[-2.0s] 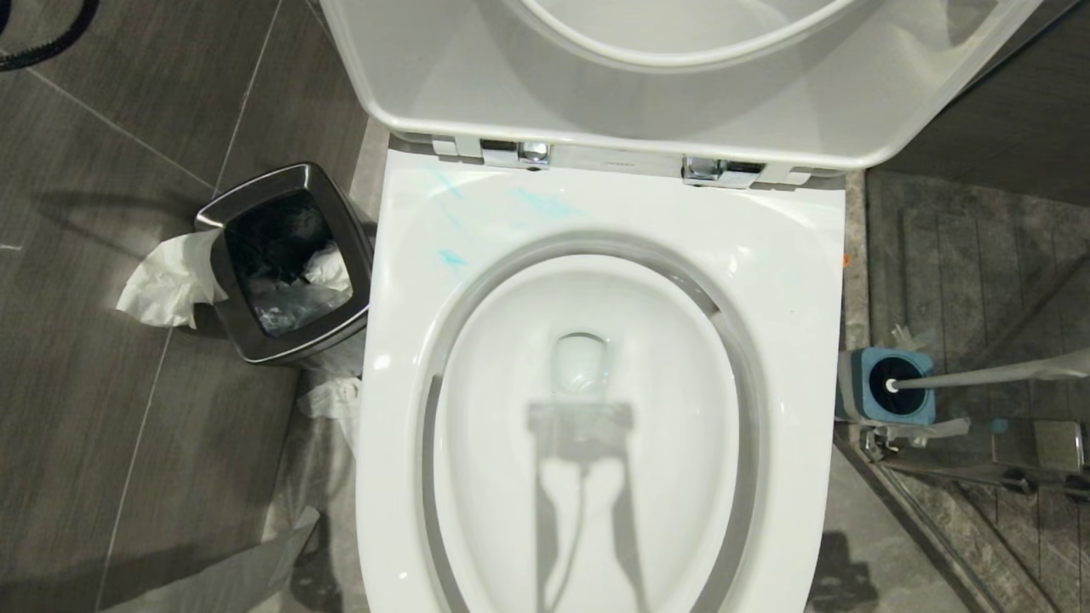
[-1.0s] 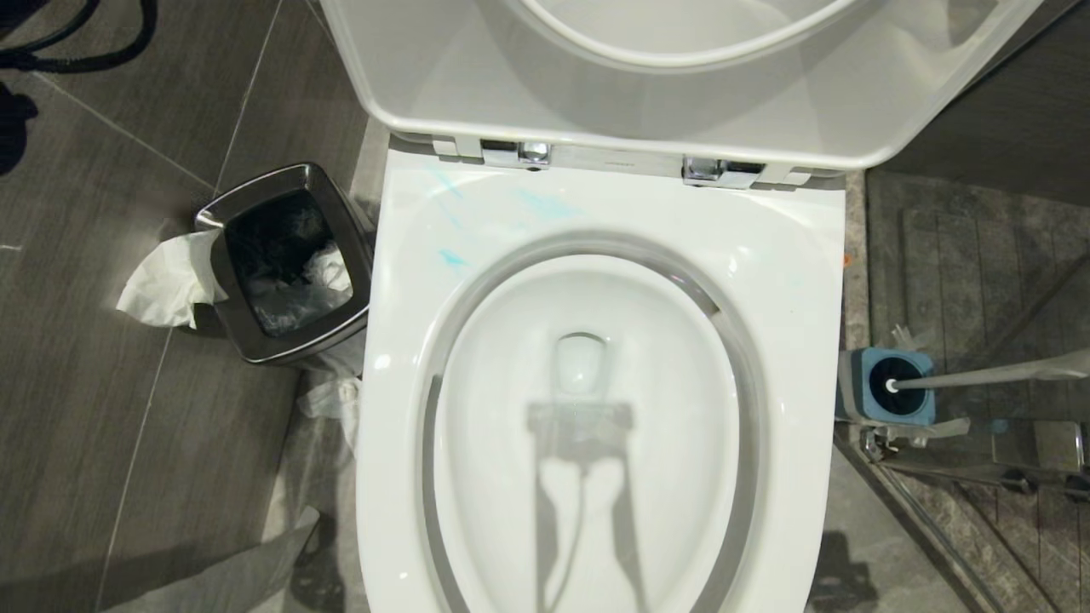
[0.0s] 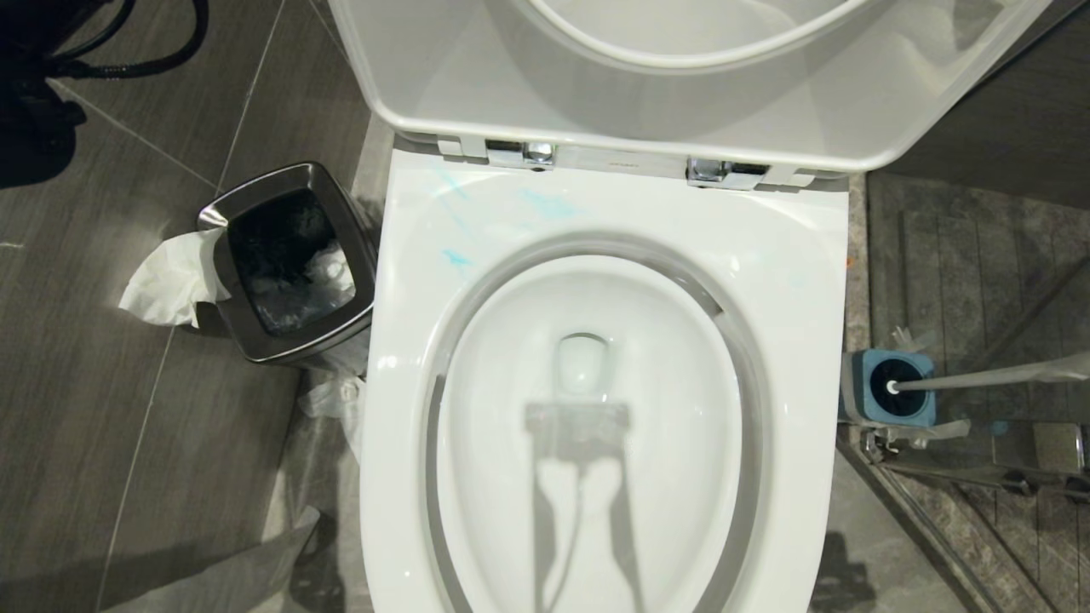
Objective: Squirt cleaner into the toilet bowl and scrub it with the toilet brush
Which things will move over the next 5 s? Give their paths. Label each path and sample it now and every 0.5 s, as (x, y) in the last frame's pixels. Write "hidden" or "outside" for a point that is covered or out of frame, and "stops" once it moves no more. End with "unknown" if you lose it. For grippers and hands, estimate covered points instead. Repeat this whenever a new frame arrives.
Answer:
white toilet seat: (669, 73) (663, 73) (664, 72) (668, 74) (671, 79) (671, 81) (670, 82) (666, 82) (657, 83) (643, 85) (622, 89)

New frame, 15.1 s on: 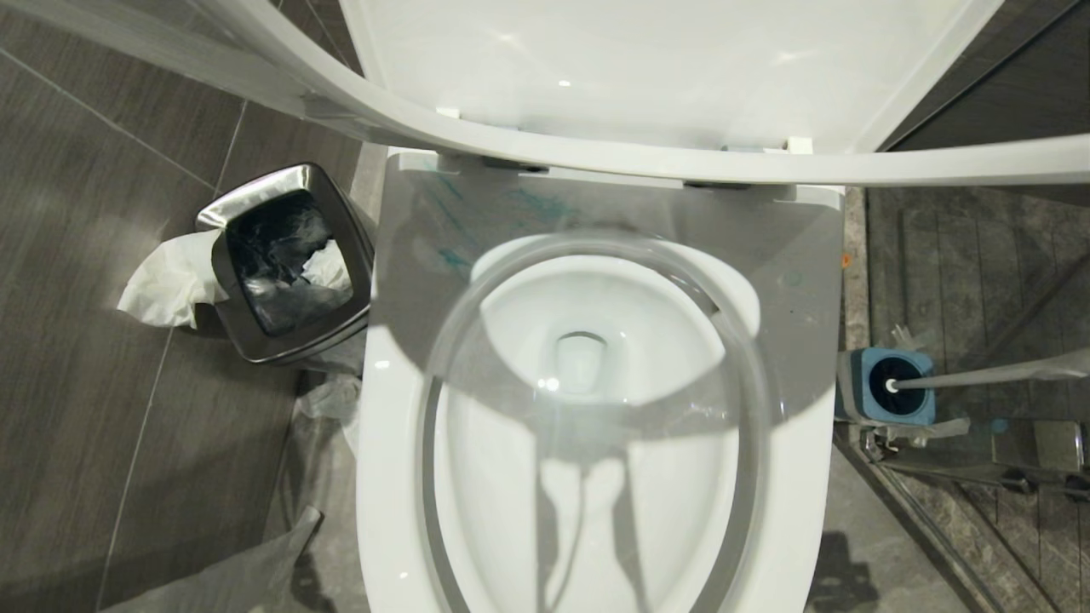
white toilet seat: (622, 89) (622, 89) (622, 89) (622, 89) (622, 89) (622, 89) (622, 89) (622, 64) stops

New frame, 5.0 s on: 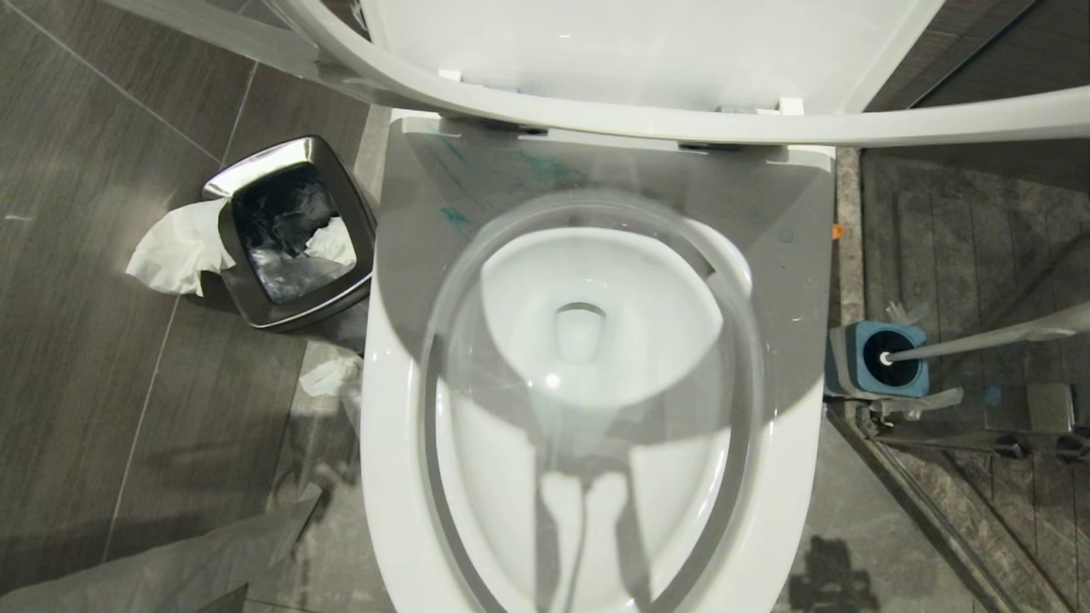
white toilet seat: (622, 61) (622, 61) (616, 76) (613, 82) (613, 82) (613, 82) (613, 82) (614, 77) (617, 70) (620, 62) (620, 60)

